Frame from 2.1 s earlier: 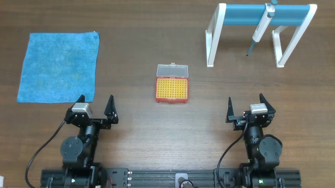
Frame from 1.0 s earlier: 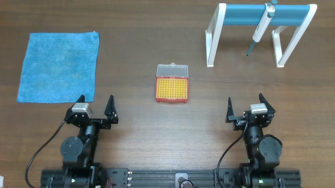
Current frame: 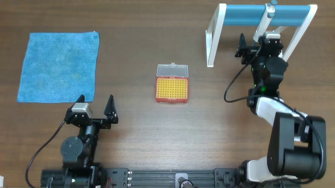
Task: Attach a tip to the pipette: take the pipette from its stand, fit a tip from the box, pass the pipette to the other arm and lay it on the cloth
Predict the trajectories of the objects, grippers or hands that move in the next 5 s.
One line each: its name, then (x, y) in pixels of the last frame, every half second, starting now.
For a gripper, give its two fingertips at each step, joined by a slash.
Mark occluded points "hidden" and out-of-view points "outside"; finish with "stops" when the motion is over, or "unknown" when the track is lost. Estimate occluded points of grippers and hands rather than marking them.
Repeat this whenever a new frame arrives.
white and blue pipette: (263, 25) (263, 25) (263, 25) (265, 24) (267, 23) (217, 52) (171, 65) (169, 64) stops
right gripper: (242, 33)/(271, 32) (244, 31)/(272, 30) (246, 29)/(272, 29) (251, 27)/(272, 27) (258, 26)/(272, 26) (203, 52)/(220, 51) (160, 70)/(175, 66) stops

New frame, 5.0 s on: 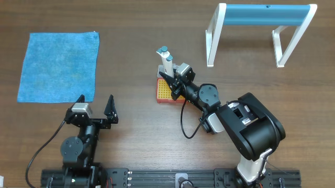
white and blue pipette: (168, 64) (166, 61) (162, 58) (162, 56) (164, 55) (161, 57) (161, 58) (156, 64) (138, 67) (98, 62) (58, 56)
yellow pipette tip: hidden hidden hidden hidden (176, 102) (172, 108) (170, 111) (168, 116) (160, 121) hidden hidden
left gripper: (83, 95)/(111, 95) (83, 95)/(111, 95) (83, 95)/(111, 95) (90, 95)/(115, 96) (105, 93)/(122, 95) (130, 77)/(135, 81) (157, 50)/(159, 60) (158, 51)/(162, 60) (140, 51)/(143, 57) (98, 50)/(103, 53) (56, 48)/(62, 50)
right gripper: (159, 72)/(173, 68) (158, 69)/(172, 65) (154, 69)/(168, 63) (154, 70)/(167, 62) (154, 70)/(164, 63) (151, 76)/(158, 69) (150, 78)/(156, 70) (155, 83)/(160, 73) (175, 85)/(177, 69) (189, 85)/(190, 72) (203, 86)/(203, 74)

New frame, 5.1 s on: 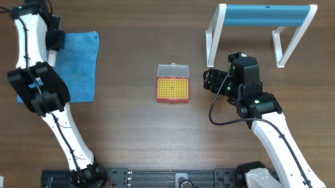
left gripper: (50, 48)/(57, 49) (53, 50)/(63, 51) (48, 45)/(69, 49) (55, 70)/(78, 71) (75, 137)/(100, 131) (72, 108)/(98, 106) (72, 91)/(100, 91) (82, 95)/(107, 94) stops
right gripper: (205, 86)/(205, 75) (204, 83)/(204, 70) (208, 73)/(212, 62) (228, 73)/(253, 76) (232, 114)/(260, 110) (231, 126)/(256, 123) (231, 126)/(256, 123) (231, 119)/(257, 116) (234, 93)/(264, 90) (251, 95)/(279, 99) (250, 95)/(279, 98)

